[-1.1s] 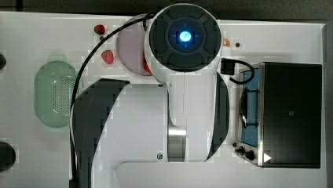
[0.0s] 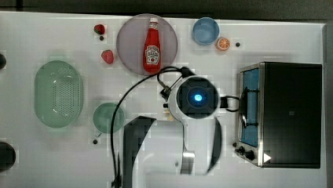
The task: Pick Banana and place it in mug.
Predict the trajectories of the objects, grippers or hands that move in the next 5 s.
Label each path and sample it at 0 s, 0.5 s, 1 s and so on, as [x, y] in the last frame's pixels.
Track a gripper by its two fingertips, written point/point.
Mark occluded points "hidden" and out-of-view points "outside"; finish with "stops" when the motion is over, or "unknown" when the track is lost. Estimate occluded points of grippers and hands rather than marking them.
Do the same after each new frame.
yellow banana: [175, 114] hidden hidden hidden hidden hidden [126, 101] hidden hidden hidden hidden
gripper: [192, 119]/[171, 101] [187, 114]/[166, 103] [182, 114]/[162, 106] [179, 118]/[167, 114] [176, 106]/[167, 102] [179, 99]/[166, 95] [121, 114]/[107, 108] [88, 133]/[77, 127] [111, 125]/[97, 115] [110, 123]/[91, 109] [113, 121]/[90, 99]

